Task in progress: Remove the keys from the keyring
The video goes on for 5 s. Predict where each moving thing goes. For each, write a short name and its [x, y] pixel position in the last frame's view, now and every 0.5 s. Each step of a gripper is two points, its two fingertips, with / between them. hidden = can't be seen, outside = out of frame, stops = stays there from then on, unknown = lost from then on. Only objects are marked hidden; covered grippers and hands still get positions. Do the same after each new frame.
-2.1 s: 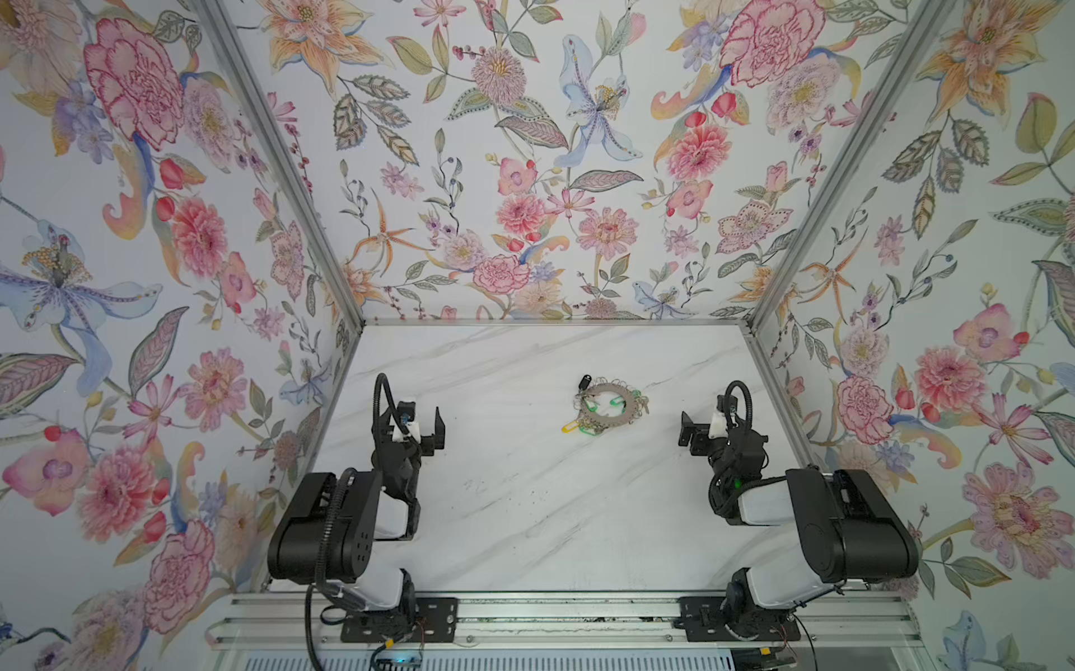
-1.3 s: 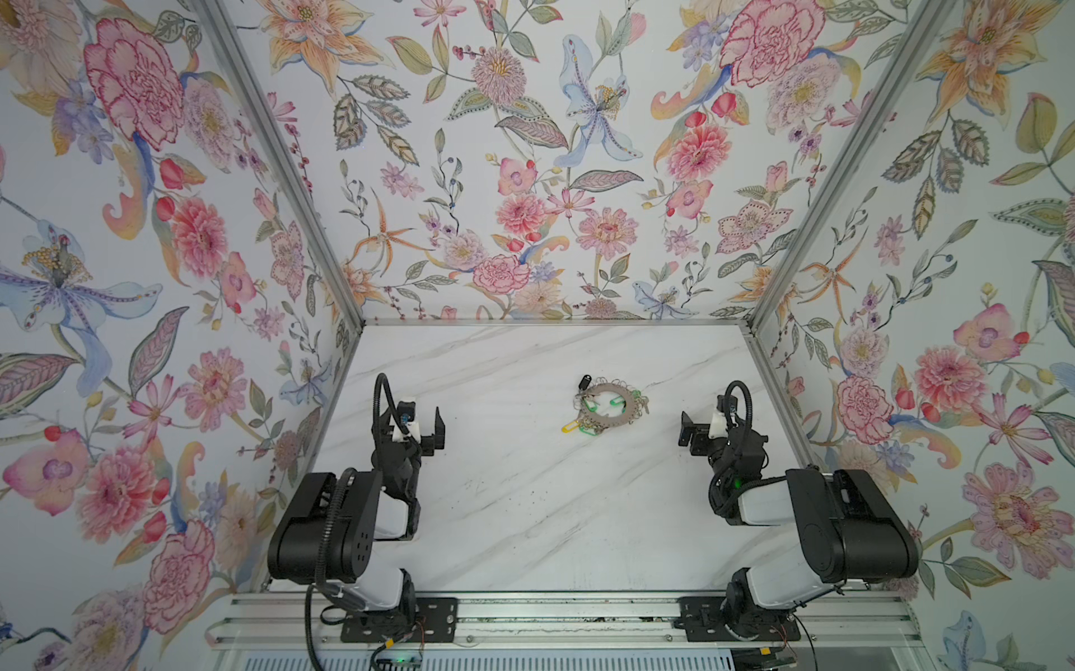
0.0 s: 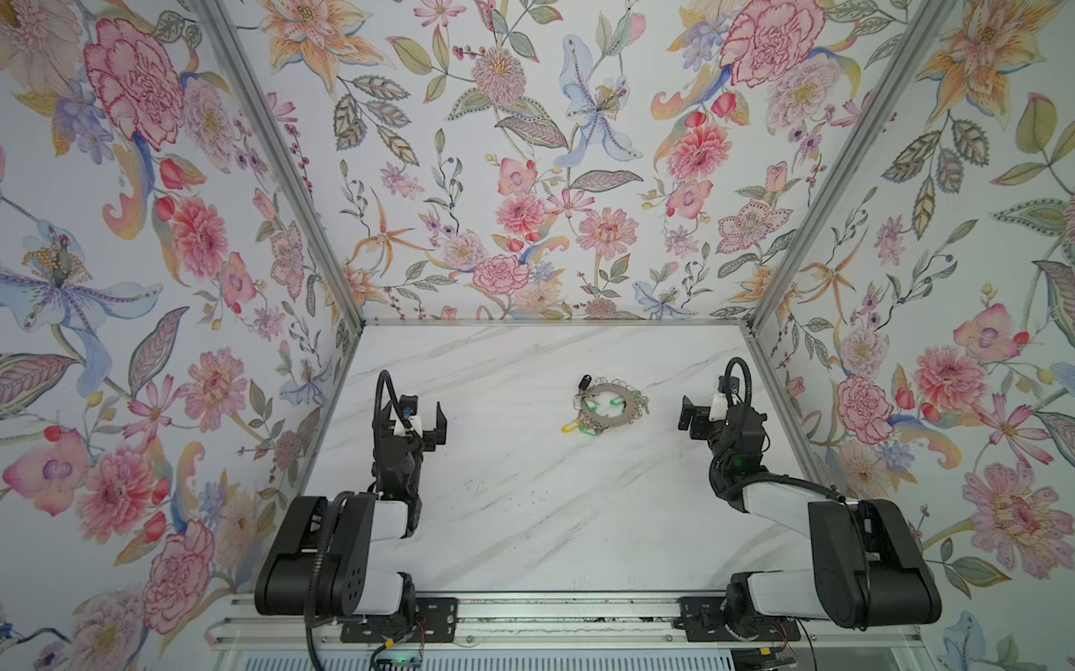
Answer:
large metal keyring with tagged keys: [608, 404] [608, 404] [608, 404] [574, 418] [523, 438] [516, 441] [516, 446] [518, 454] stops
robot's left gripper: [394, 402]/[438, 404] [397, 392]/[440, 389] [433, 414]/[469, 416] [442, 413]/[476, 417] [443, 414]/[477, 418] [448, 416]/[481, 418] [447, 418]/[480, 420] [449, 418]/[481, 420] [476, 434]/[504, 438] [486, 451]/[512, 457] [491, 455]/[503, 458]
robot's right gripper: [686, 399]/[728, 401] [647, 382]/[674, 388] [621, 404]/[638, 408] [604, 411]/[619, 411] [556, 425]/[570, 423] [546, 406]/[561, 403] [532, 426]/[540, 423] [538, 456]/[547, 453] [551, 435]/[562, 433] [560, 446]/[571, 443] [570, 446]/[581, 443]

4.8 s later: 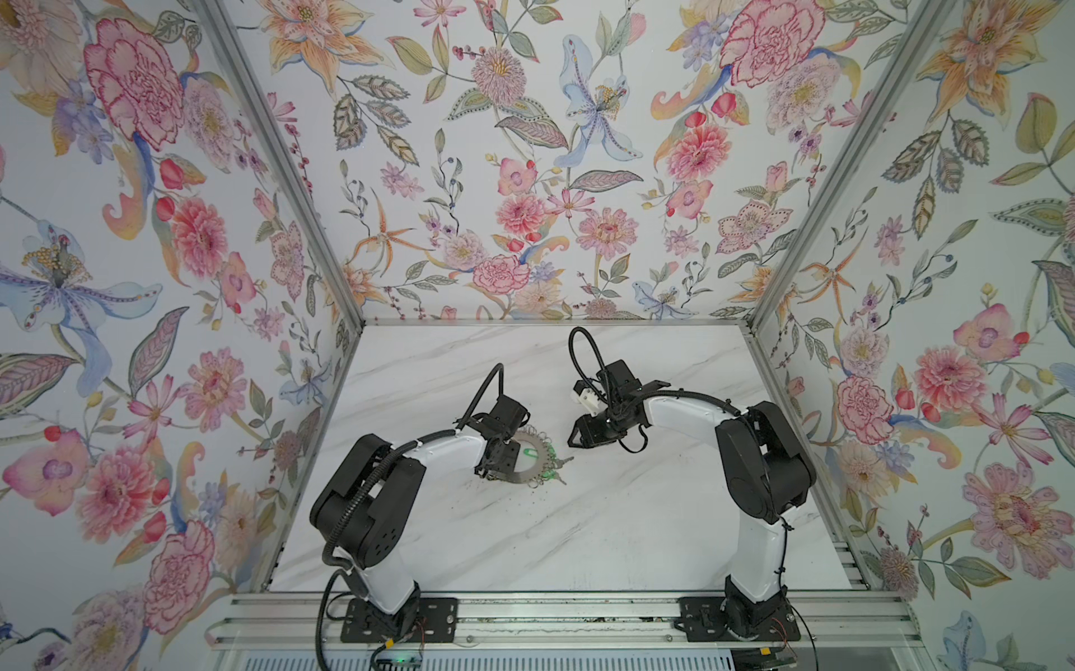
large metal keyring with tagged keys: [521, 456] [519, 461] [522, 429] [527, 441] [518, 458] [509, 466] stops
robot's left gripper: [489, 455]/[508, 460] [488, 454]/[499, 457] [490, 418]/[502, 421] [498, 431]/[509, 434] [488, 449]/[500, 453] [474, 454]/[486, 457] [469, 450]/[490, 455] [465, 433]/[491, 438] stops
robot's right gripper: [568, 444]/[580, 442] [571, 444]/[582, 442] [568, 443]/[578, 441] [581, 434]/[591, 433] [580, 433]/[591, 433] [569, 458]/[579, 455] [548, 464]/[558, 457] [546, 474]/[556, 465] [554, 469]/[563, 460] [558, 462]/[564, 456] [546, 474]/[553, 466]

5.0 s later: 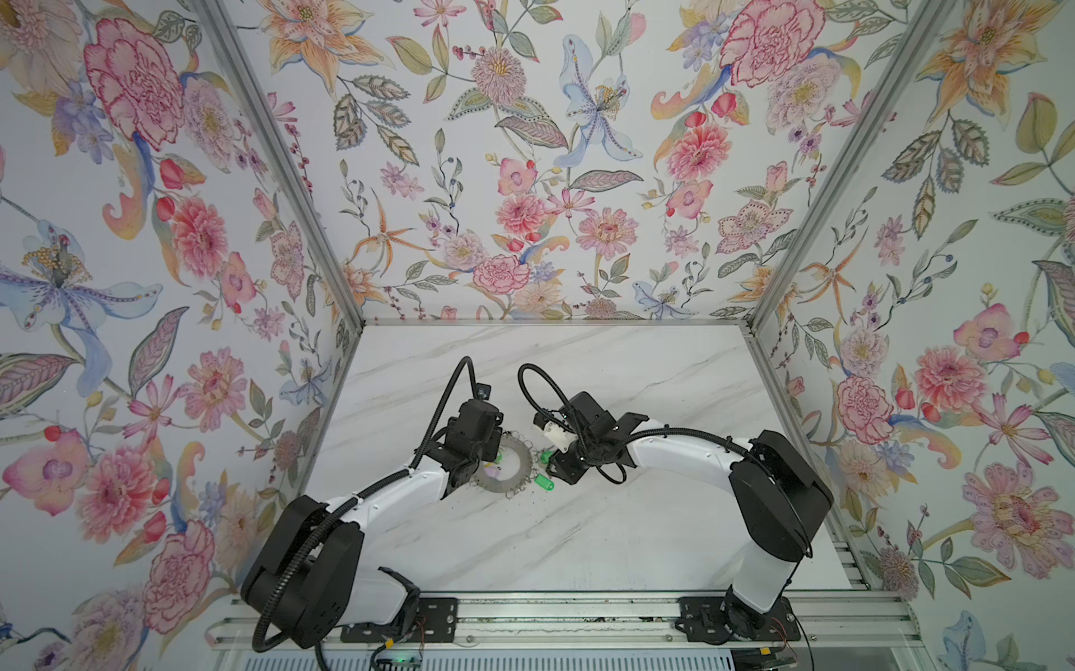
robot's left gripper: [464, 425]/[491, 430] [465, 426]/[492, 433] [466, 426]/[493, 432] [465, 426]/[493, 432] [476, 433]/[503, 441] [514, 442]/[534, 454] [537, 464]/[549, 474] [535, 459]/[546, 471] [545, 456]/[551, 463] stops

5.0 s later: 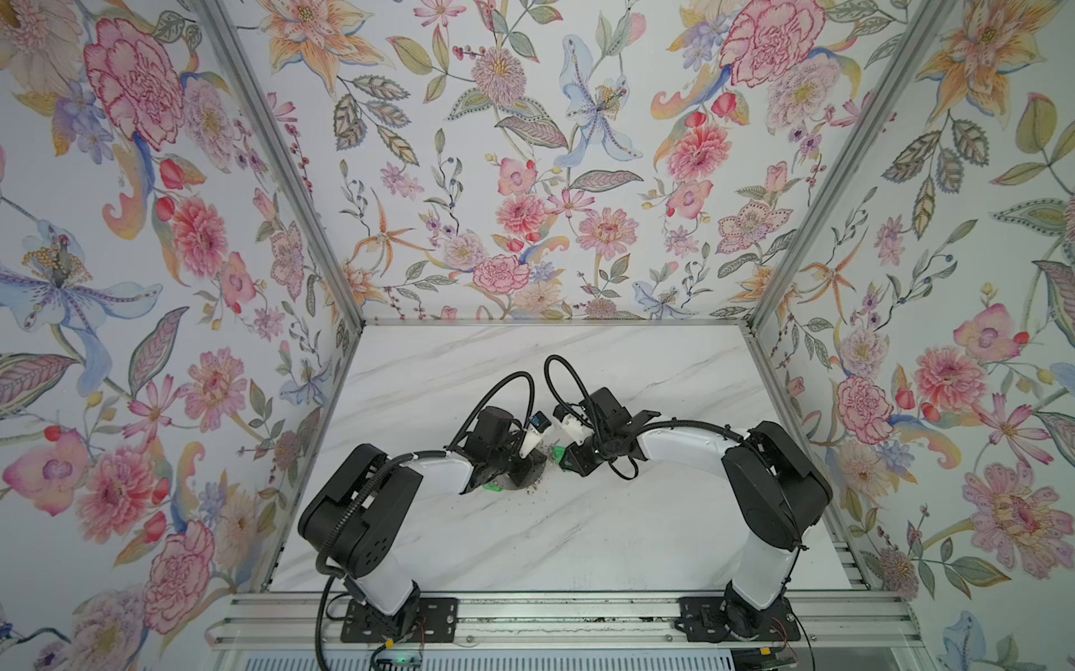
robot's left gripper: [544, 458]/[544, 458] [545, 447]/[545, 447] [543, 446]/[544, 446] [543, 448]/[544, 448] [548, 445]/[548, 445] [549, 443]/[549, 443] [546, 439]/[546, 440] [544, 438]/[544, 438] [545, 435]/[546, 435] [537, 428]/[545, 437] [546, 434]/[553, 443]

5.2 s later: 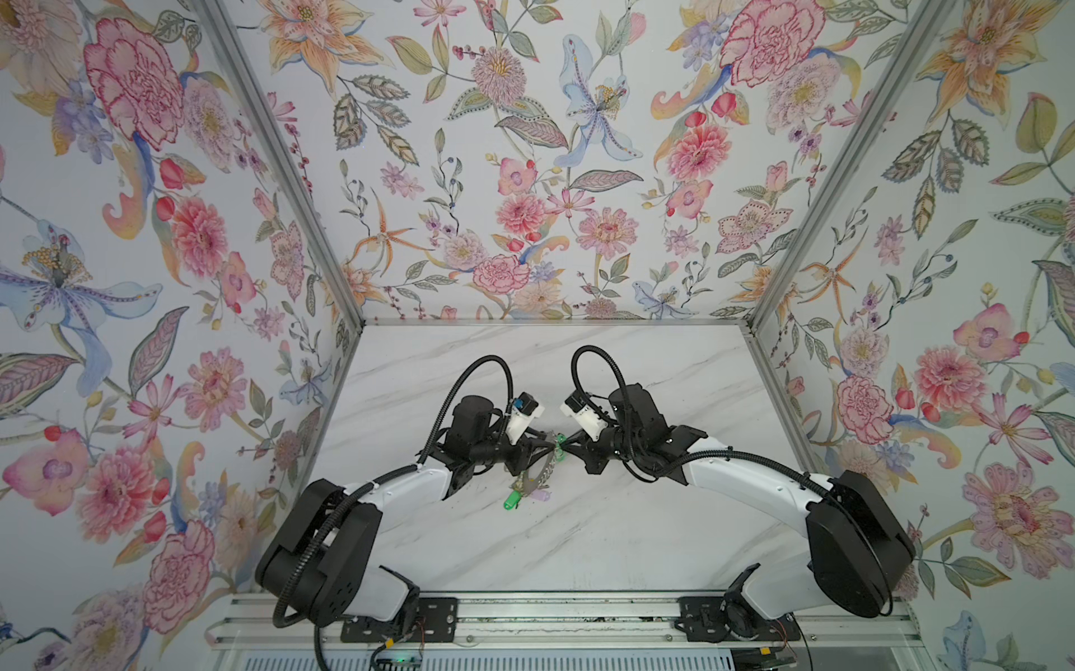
robot's left gripper: [547, 439]/[554, 448] [556, 440]/[557, 441] [555, 440]/[555, 440] [550, 435]/[550, 435] [549, 432]/[549, 433] [542, 428]/[543, 429] [540, 432]/[540, 432] [540, 428]/[540, 429] [540, 430]/[541, 430] [533, 429]/[541, 438] [543, 429]/[550, 437]

